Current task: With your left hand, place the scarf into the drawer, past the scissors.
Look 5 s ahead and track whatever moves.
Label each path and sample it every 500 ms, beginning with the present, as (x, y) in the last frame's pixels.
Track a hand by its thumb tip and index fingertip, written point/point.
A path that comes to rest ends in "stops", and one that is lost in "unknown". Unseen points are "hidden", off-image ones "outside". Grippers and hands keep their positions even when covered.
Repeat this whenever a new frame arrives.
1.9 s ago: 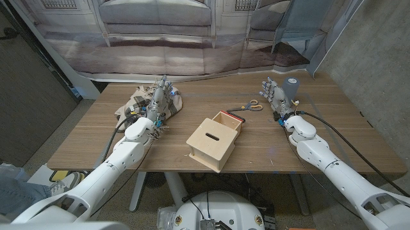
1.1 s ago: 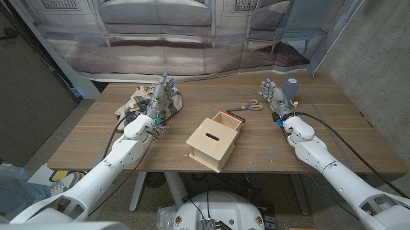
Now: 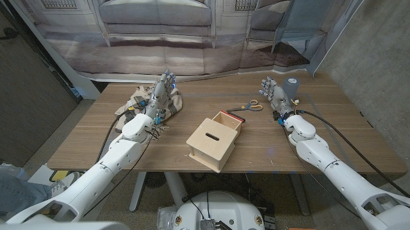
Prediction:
left hand: (167, 70)/(172, 74) (167, 69)/(172, 73) (167, 69)/(172, 72) (165, 69)/(170, 71) (163, 69)/(168, 71) (161, 67)/(165, 69) (158, 66)/(162, 67) (155, 66)/(159, 66) (153, 65)/(155, 64) (150, 64)/(152, 63) (147, 64)/(147, 61)

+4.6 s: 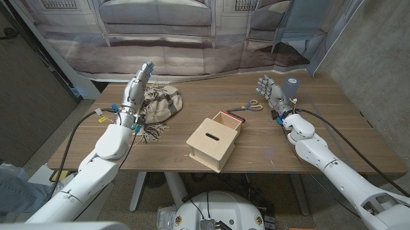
left hand: (149, 64)/(151, 62) (146, 64)/(146, 61) (143, 65)/(141, 62) (138, 66)/(136, 63) (135, 68)/(132, 64) (131, 70)/(128, 66) (131, 72)/(126, 67) (131, 74)/(124, 69) (132, 76)/(123, 69) stops

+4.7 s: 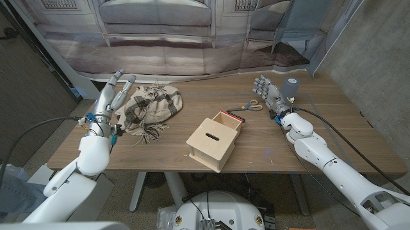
left hand: (134, 77)/(122, 70) (134, 78)/(121, 71) (135, 79)/(120, 71) (138, 79)/(122, 71) (141, 80)/(124, 71) (142, 81)/(125, 71) (145, 82)/(127, 71) (146, 84)/(127, 73) (148, 85)/(130, 73) (151, 87)/(132, 74) (154, 89)/(134, 75)

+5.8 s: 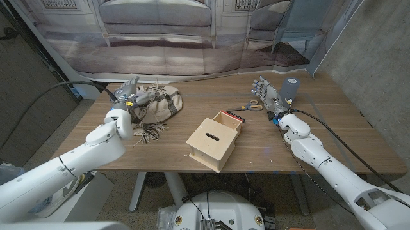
left hand: (157, 93)/(138, 78) (163, 96)/(140, 81) (161, 99)/(141, 85) (158, 103)/(142, 87) (160, 103)/(143, 89) (158, 105)/(144, 92) (159, 108)/(146, 95) (161, 109)/(149, 96) (162, 110)/(152, 97) stops

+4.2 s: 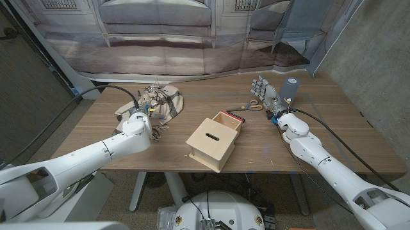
beige plaid fringed scarf: (151, 109) (151, 109) (152, 109) (152, 110) (153, 111) (153, 111) (154, 110) (154, 109) (154, 108) (155, 105) (157, 102)
left hand: (163, 110)/(154, 98) (162, 109)/(154, 99) (161, 110)/(154, 100) (160, 110)/(152, 101) (159, 109)/(152, 100) (158, 109)/(152, 100) (158, 107)/(152, 98) (157, 106)/(152, 97) (157, 104)/(152, 95) (156, 100)/(153, 92) (156, 96)/(153, 88)

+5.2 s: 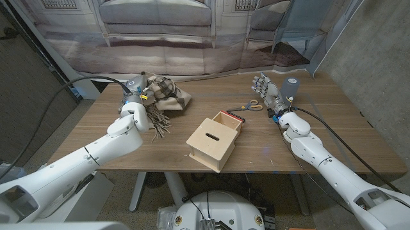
beige plaid fringed scarf: (158, 100) (160, 97) (165, 93) (169, 89) (174, 88) (180, 86) (185, 85) (190, 83) (194, 82) (199, 81) (203, 82)
left hand: (156, 94)/(154, 86) (156, 90)/(156, 82) (159, 86)/(159, 77) (162, 84)/(163, 75) (166, 83)/(168, 73) (171, 84)/(173, 72) (176, 83)/(179, 71) (180, 82)/(183, 70) (184, 81)/(188, 68) (188, 81)/(192, 68) (191, 81)/(195, 67)

